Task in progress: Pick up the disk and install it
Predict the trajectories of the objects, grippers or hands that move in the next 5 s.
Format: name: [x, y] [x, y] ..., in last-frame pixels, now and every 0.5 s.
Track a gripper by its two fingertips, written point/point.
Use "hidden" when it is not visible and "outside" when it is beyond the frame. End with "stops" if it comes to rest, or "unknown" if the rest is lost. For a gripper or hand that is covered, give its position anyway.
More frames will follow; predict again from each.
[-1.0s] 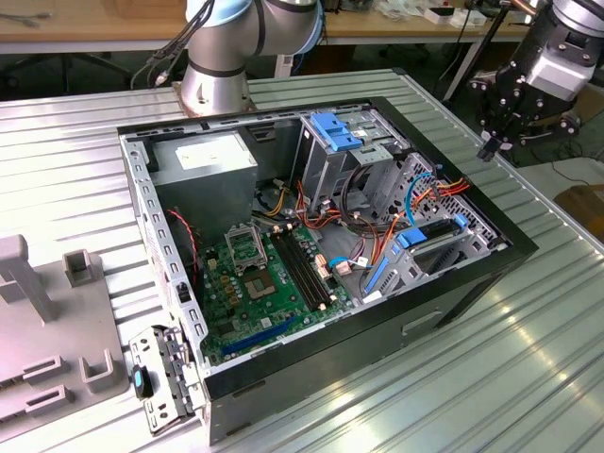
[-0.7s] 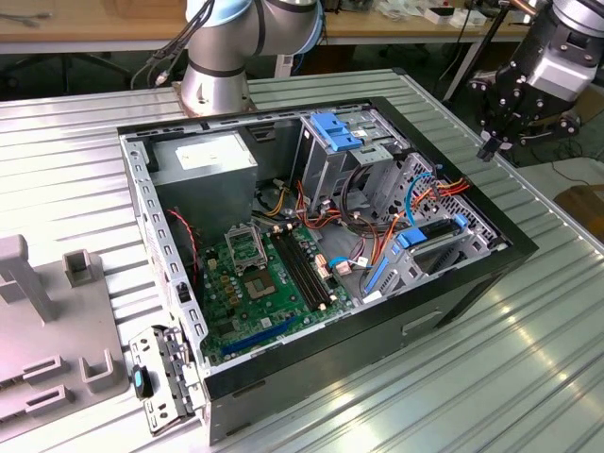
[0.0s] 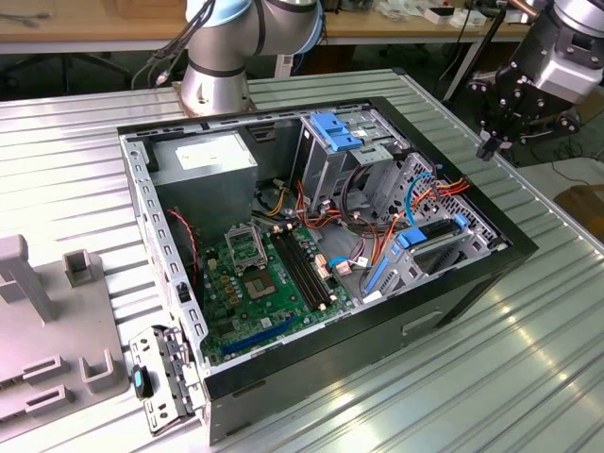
gripper: [485, 149]/[485, 149] [483, 148]/[484, 148] [482, 148]/[483, 148] [481, 147]/[482, 148] [480, 147]/[481, 147] [480, 147]/[480, 147] [476, 146]/[482, 147] [471, 144]/[487, 148] stops

